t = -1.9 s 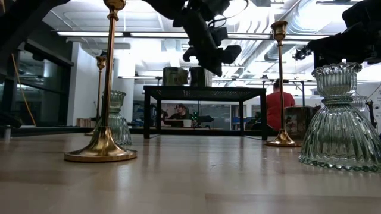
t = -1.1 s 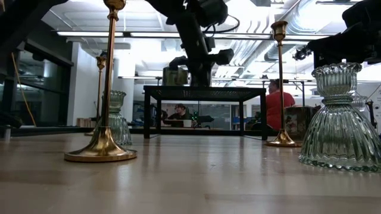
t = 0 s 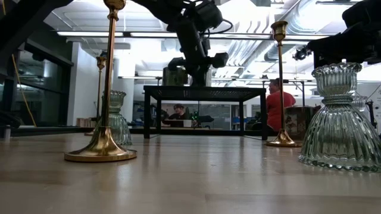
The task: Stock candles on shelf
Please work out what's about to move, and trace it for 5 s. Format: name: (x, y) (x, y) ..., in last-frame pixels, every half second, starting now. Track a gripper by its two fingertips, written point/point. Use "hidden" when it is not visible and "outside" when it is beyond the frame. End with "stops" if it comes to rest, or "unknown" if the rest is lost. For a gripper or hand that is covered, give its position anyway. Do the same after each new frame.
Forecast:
robot's left gripper: (204, 83)/(204, 83) (197, 82)/(198, 82) (175, 80)/(176, 80) (170, 80)/(171, 80) (184, 78)/(185, 78) (200, 78)/(201, 78) (204, 83)/(205, 83) (206, 81)/(207, 81) (214, 77)/(215, 77) (232, 56)/(233, 56) (190, 50)/(191, 50)

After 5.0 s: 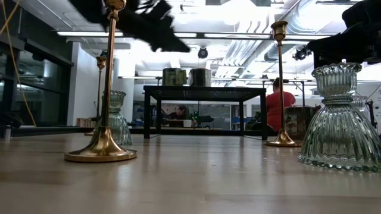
robot's left gripper: (190, 50)/(191, 50) (146, 65)/(146, 65) (138, 72)/(138, 72) (131, 63)/(131, 63) (108, 65)/(115, 65) (91, 75)/(104, 75) (94, 86)/(106, 85) (101, 85)/(113, 83) (103, 81)/(110, 81) (105, 83)/(106, 83) (111, 79)/(112, 79)

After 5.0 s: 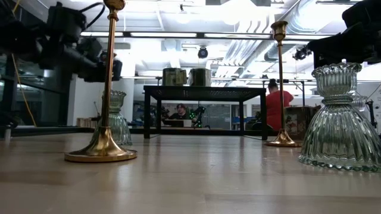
brass candlestick: (105, 91) (115, 71) (124, 51) (142, 49) (160, 45) (171, 49) (168, 51) (169, 52) stops
robot's left gripper: (111, 79)/(112, 79) (121, 57)/(122, 58) (131, 33)/(132, 33) (146, 31)/(147, 31) (164, 28)/(165, 28) (174, 34)/(175, 34) (172, 39)/(172, 39) (172, 43)/(173, 43) (172, 44)/(173, 44) (170, 47)/(175, 46) (168, 45)/(178, 43)

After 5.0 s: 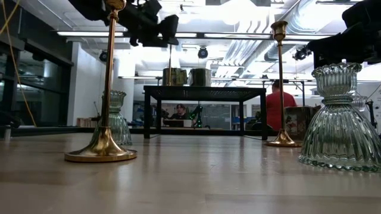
robot's left gripper: (168, 45)/(178, 43) (153, 45)/(160, 42) (133, 57)/(134, 51) (120, 62)/(117, 54) (114, 67)/(108, 58) (114, 64)/(108, 55) (113, 69)/(108, 60) (113, 69)/(108, 60) (110, 82)/(104, 74) stops
robot's right gripper: (309, 46)/(309, 46) (309, 46)/(309, 46) (309, 46)/(309, 46) (309, 46)/(309, 46) (309, 46)/(309, 46) (309, 46)/(309, 46) (309, 46)/(309, 46) (295, 56)/(295, 56) (302, 37)/(302, 37) (303, 41)/(303, 41) (304, 64)/(305, 64)

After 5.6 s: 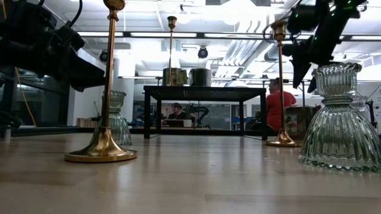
patterned jar candle with tag: (299, 124) (299, 124) (299, 124) (297, 124) (295, 124) (291, 124) stops
robot's right gripper: (294, 87)/(307, 91) (295, 92)/(306, 93) (300, 106)/(311, 106) (299, 113)/(306, 112) (296, 116)/(302, 116) (291, 117)/(296, 116) (293, 117)/(295, 117) (293, 117)/(295, 116) (293, 116)/(294, 116) (292, 116)/(292, 116) (296, 110)/(296, 110)

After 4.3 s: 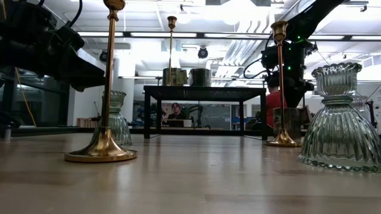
patterned jar candle with tag: (287, 124) (288, 123) (291, 120) (285, 100) (269, 76) (247, 77) (232, 78) (226, 79) stops
robot's right gripper: (292, 116)/(292, 116) (295, 112)/(295, 112) (297, 108)/(297, 108) (292, 91)/(292, 91) (273, 60)/(273, 60) (249, 66)/(249, 66) (234, 69)/(234, 69) (229, 72)/(229, 72) stops

